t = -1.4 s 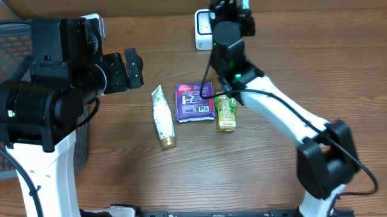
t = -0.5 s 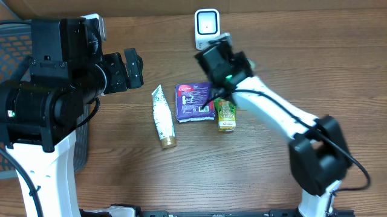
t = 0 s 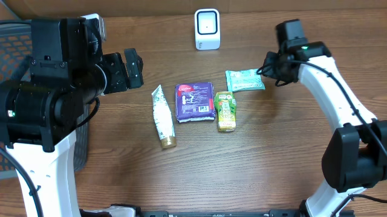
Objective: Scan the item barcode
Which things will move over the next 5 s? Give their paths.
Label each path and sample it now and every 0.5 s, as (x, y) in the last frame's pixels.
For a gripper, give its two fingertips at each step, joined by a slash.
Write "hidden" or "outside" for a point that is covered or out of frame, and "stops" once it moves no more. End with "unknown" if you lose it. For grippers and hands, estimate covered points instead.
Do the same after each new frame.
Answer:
teal wipes packet: (245, 80) (243, 80) (242, 81) (240, 81) (235, 48) (232, 21) hidden hidden (214, 6) (220, 11) (241, 34)
robot's right gripper: (264, 69)/(277, 73) (248, 69)/(263, 72) (248, 75)/(263, 78) (249, 81)/(250, 81) (247, 77)/(247, 77) (244, 3)/(244, 3) outside (213, 2)/(213, 2) (212, 6)/(212, 6) (214, 13)/(214, 13) (245, 21)/(245, 21)

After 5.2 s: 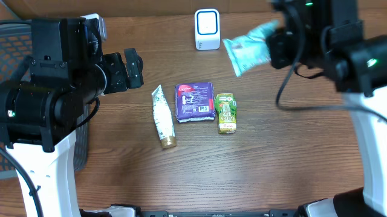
teal wipes packet: (253, 48) (284, 71) (316, 94) (332, 101) (336, 101) stops
green and yellow pouch: (226, 113) (226, 113) (226, 113) (226, 113) (226, 113) (226, 113) (226, 113) (228, 112) (229, 110) (231, 106) (232, 105)
robot's right gripper: (271, 44)/(271, 44) (324, 72)/(324, 72) (335, 100)/(335, 100) (347, 100)/(348, 106) (333, 92)/(341, 109) (264, 85)/(281, 92) (222, 117)/(234, 119) (212, 123)/(212, 123) (230, 129)/(230, 129) (248, 89)/(251, 90) (242, 90)/(258, 98)

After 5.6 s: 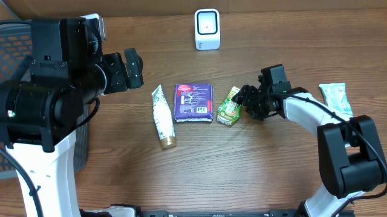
green and yellow pouch: (231, 105) (230, 105) (230, 105) (233, 88) (245, 65) (250, 51) (245, 49) (227, 57) (230, 35) (232, 18) hidden
robot's right gripper: (233, 100)/(246, 110) (233, 101)/(239, 105) (236, 101)/(237, 102) (238, 82)/(238, 83) (250, 53)/(249, 53) (258, 40)/(257, 40) (249, 39)/(248, 39) (228, 57)/(228, 58) (241, 55)/(241, 55) (234, 2)/(235, 2) (207, 11)/(207, 11)

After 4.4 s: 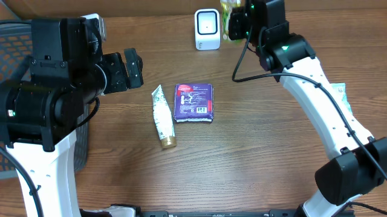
green and yellow pouch: (232, 18) hidden hidden hidden hidden hidden hidden (326, 79) stops
robot's right gripper: (236, 8)/(236, 8) (213, 11)/(213, 11) (201, 14)/(201, 14) (203, 21)/(203, 21) (231, 18)/(231, 18) (340, 45)/(340, 45) (346, 71)/(346, 71) (338, 68)/(349, 85) (297, 47)/(315, 61) (217, 80)/(235, 82) (207, 80)/(222, 78)

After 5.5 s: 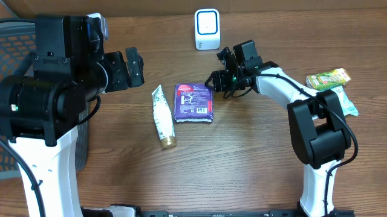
purple Carefree pack: (193, 102) (196, 106) (204, 109) (215, 112) (226, 115) (226, 114) (216, 104) (213, 103) (213, 103) (213, 100) (221, 79)
robot's right gripper: (207, 86)/(216, 85) (212, 94)/(212, 94) (245, 95)/(248, 96) (243, 89)/(262, 81) (226, 107)/(238, 96) (231, 107)/(232, 106) (221, 99)/(231, 105) (219, 94)/(236, 97) (220, 93)/(232, 92) (219, 97)/(222, 98) (230, 69)/(232, 69)

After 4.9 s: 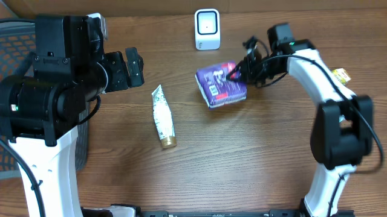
purple Carefree pack: (221, 85) (225, 56) (229, 27) (227, 9) (216, 9) (206, 9) (203, 19) (201, 29) (232, 45) (286, 66) (329, 98)
robot's right gripper: (228, 77)/(229, 77) (243, 53)/(244, 53) (246, 37)/(247, 37) outside (218, 0)/(219, 0) (202, 10)/(203, 10) (201, 16)/(201, 16) (200, 22)/(200, 22) (207, 32)/(207, 32) (296, 63)/(296, 63) (349, 100)/(349, 100)

